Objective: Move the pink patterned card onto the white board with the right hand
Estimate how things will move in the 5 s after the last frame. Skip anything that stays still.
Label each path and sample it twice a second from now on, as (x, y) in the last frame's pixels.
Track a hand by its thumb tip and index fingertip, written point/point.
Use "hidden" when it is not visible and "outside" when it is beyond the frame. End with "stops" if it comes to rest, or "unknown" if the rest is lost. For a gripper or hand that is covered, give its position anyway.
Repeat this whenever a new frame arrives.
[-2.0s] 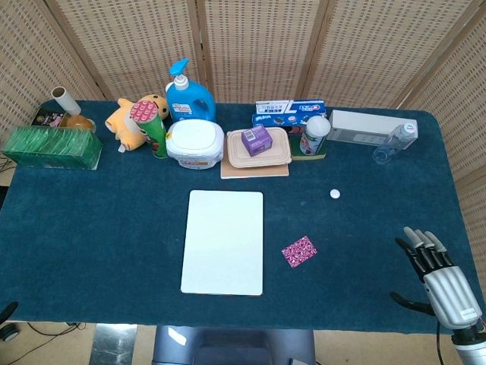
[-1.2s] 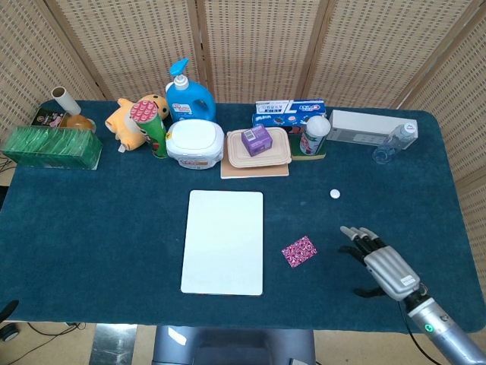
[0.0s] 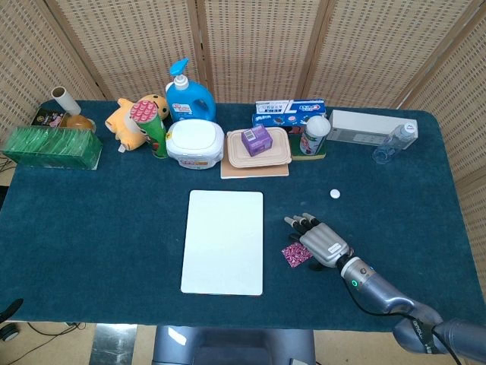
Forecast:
pink patterned card: (299, 252) (299, 252) (299, 252) (299, 252) (300, 254) (301, 256) (301, 257) (299, 255) (281, 249) (249, 244) (235, 241)
right robot hand: (309, 266)/(289, 236) (309, 263)/(290, 235) (308, 261)/(289, 234) (309, 261)/(290, 234) (310, 262)/(292, 236) (310, 263)/(294, 240) (309, 265)/(295, 243) (307, 262)/(293, 241) (288, 257)/(275, 236) (255, 253)/(246, 231) (242, 251)/(233, 222)

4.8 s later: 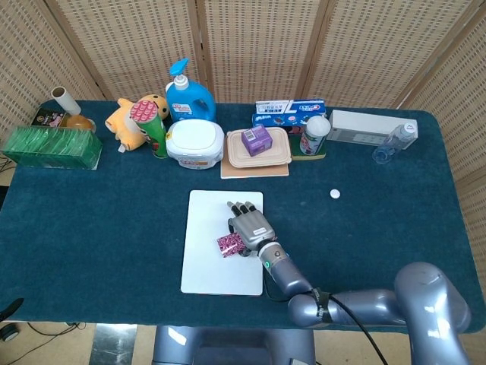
small white round magnet: (335, 194) (335, 194) (335, 194) hidden (335, 194) (335, 194) (335, 194) (335, 194) (335, 194) (331, 196) (312, 202)
right robot hand: (240, 253)/(232, 232) (245, 247)/(235, 206) (283, 225)/(276, 190) (317, 206)/(314, 179) (328, 205)/(328, 183) (330, 202)/(331, 185) (333, 201)/(334, 187) (333, 201)/(333, 188) (333, 200)/(333, 188) (330, 202)/(330, 190) (312, 209)/(311, 196)

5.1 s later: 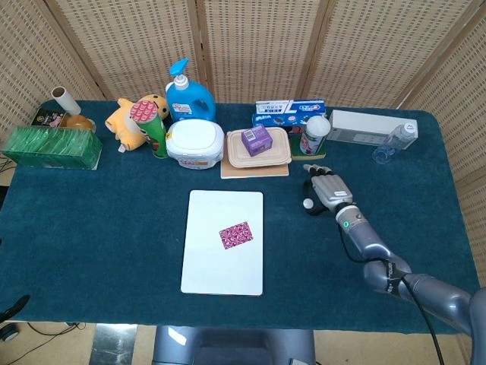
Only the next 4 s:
small white round magnet: (308, 203) (273, 228) (253, 231) (238, 231) (235, 235) stops
right robot hand: (308, 210)/(306, 198) (274, 236)/(269, 222) (254, 238)/(250, 225) (238, 239)/(236, 225) (235, 242)/(233, 229) (233, 242)/(232, 228) (231, 244)/(224, 218) (240, 237)/(229, 204) (270, 227)/(256, 182)

